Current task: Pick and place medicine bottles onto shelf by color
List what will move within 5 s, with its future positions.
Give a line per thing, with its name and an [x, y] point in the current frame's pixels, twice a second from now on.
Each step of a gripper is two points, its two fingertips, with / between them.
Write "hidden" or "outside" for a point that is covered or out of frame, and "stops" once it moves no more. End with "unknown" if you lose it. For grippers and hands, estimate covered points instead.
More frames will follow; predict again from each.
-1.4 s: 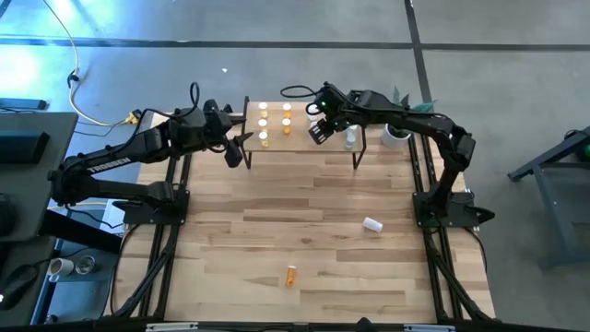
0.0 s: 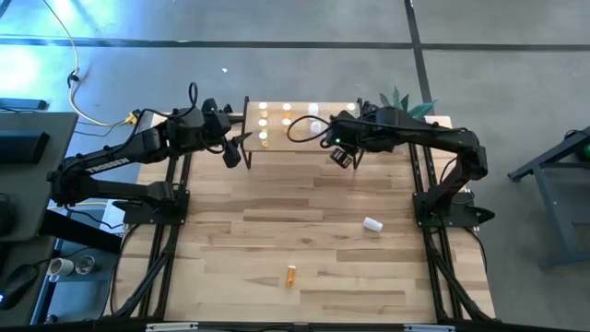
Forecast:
white medicine bottle: [372, 224] [372, 224] [372, 224] [372, 224] [372, 224] hidden hidden hidden hidden hidden [341, 226]
robot's left gripper: [246, 120]/[251, 132] [245, 120]/[252, 132] [245, 121]/[252, 131] [250, 131]/[256, 139] [253, 139]/[258, 147] [254, 143]/[259, 151] [254, 143]/[259, 151] [254, 143]/[259, 151] [254, 143]/[259, 151] [256, 150]/[260, 156] [267, 175]/[271, 178]
robot's right gripper: [346, 138]/[352, 131] [372, 130]/[379, 123] [388, 167]/[395, 162] [381, 199]/[386, 193] [372, 220]/[376, 213] [366, 230]/[370, 223] [375, 229]/[379, 220] [375, 230]/[381, 220] [374, 231]/[379, 222] [370, 236]/[373, 230] [343, 235]/[343, 228]

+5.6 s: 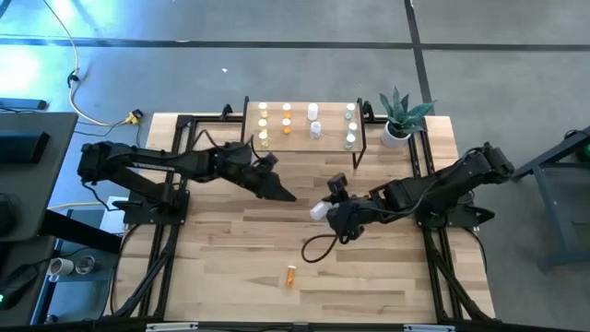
white medicine bottle: [321, 210] [312, 204] [310, 202] [308, 199] [307, 199] [306, 187] [305, 173] [304, 158] [303, 150] stops
robot's left gripper: [293, 199]/[296, 199] [300, 210]/[304, 210] [304, 209]/[307, 209] [303, 210]/[307, 210] [303, 211]/[305, 211] [304, 206]/[306, 206] [305, 187]/[307, 189] [304, 165]/[305, 169] [304, 156]/[304, 164] [303, 147]/[305, 155] [303, 147]/[304, 155]
robot's right gripper: [326, 209]/[324, 202] [316, 202]/[313, 195] [312, 199]/[309, 192] [310, 198]/[307, 191] [310, 198]/[307, 191] [313, 189]/[311, 176] [324, 170]/[327, 157] [323, 141]/[330, 129] [311, 123]/[316, 115] [305, 136]/[310, 130] [303, 140]/[309, 132]

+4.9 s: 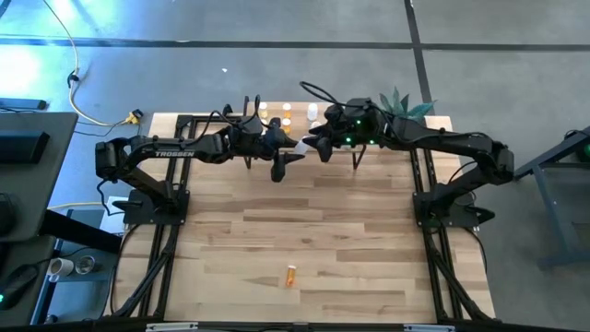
white medicine bottle: [302, 146] [303, 146] [303, 146] [303, 146] [318, 135] [330, 116] [325, 124] [317, 133] [316, 135] [316, 134] hidden
robot's left gripper: [303, 147]/[304, 155] [303, 146]/[305, 155] [303, 147]/[304, 156] [303, 146]/[305, 157] [295, 135]/[297, 149] [274, 114]/[278, 129] [254, 99]/[260, 114] stops
robot's right gripper: [302, 139]/[308, 132] [301, 145]/[307, 137] [301, 144]/[305, 139] [302, 144]/[305, 140] [315, 135]/[320, 130] [330, 108]/[336, 104] [321, 126]/[326, 121] [313, 142]/[318, 137] [318, 138]/[323, 132] [316, 132]/[321, 127] [311, 139]/[316, 133]

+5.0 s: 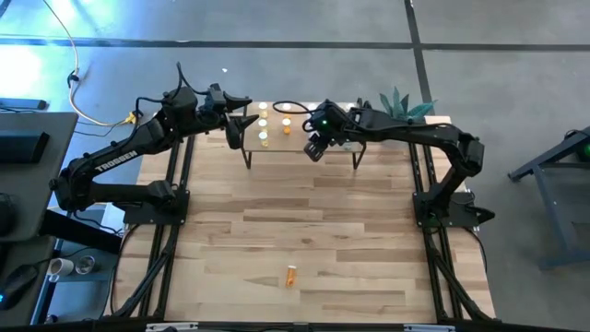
robot's left gripper: [252, 101]/[259, 115] [252, 101]/[259, 115] [252, 101]/[259, 115] [252, 101]/[259, 115] [252, 103]/[259, 116] [252, 102]/[259, 116] [247, 95]/[256, 109] [245, 92]/[254, 106] [240, 88]/[251, 100] stops
robot's right gripper: [311, 139]/[316, 133] [309, 140]/[314, 134] [309, 140]/[314, 133] [307, 139]/[314, 131] [305, 127]/[313, 118] [320, 113]/[328, 102] [353, 103]/[362, 92] [365, 108]/[372, 98] [360, 124]/[362, 114] [357, 129]/[358, 119] [353, 131]/[354, 121]

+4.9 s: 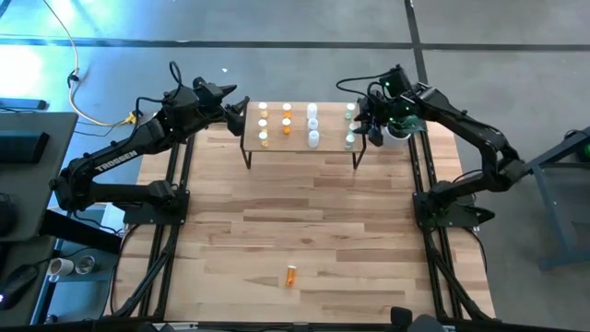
robot's right gripper: [353, 132]/[354, 121] [350, 133]/[352, 123] [350, 129]/[351, 124] [349, 127]/[349, 121] [348, 127]/[349, 121] [349, 127]/[350, 121] [349, 127]/[350, 120] [348, 126]/[350, 118] [348, 126]/[349, 118] [346, 120]/[349, 112] [349, 115]/[352, 108]

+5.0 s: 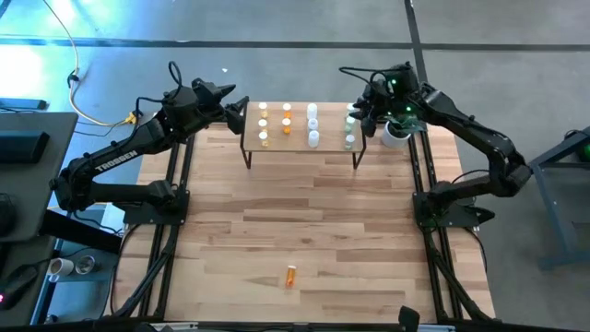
robot's left gripper: [236, 86]/[248, 97] [246, 106]/[255, 119] [244, 135]/[248, 150] [233, 158]/[234, 174] [229, 170]/[228, 187] [227, 161]/[229, 178] [226, 157]/[230, 173] [226, 159]/[230, 174] [222, 162]/[226, 177] stops
robot's right gripper: [349, 115]/[352, 108] [337, 137]/[339, 130] [317, 166]/[321, 159] [300, 193]/[302, 186] [282, 207]/[285, 198] [280, 243]/[288, 239] [283, 271]/[291, 267] [284, 270]/[292, 266] [284, 283]/[293, 281] [284, 278]/[293, 278] [276, 278]/[285, 278]

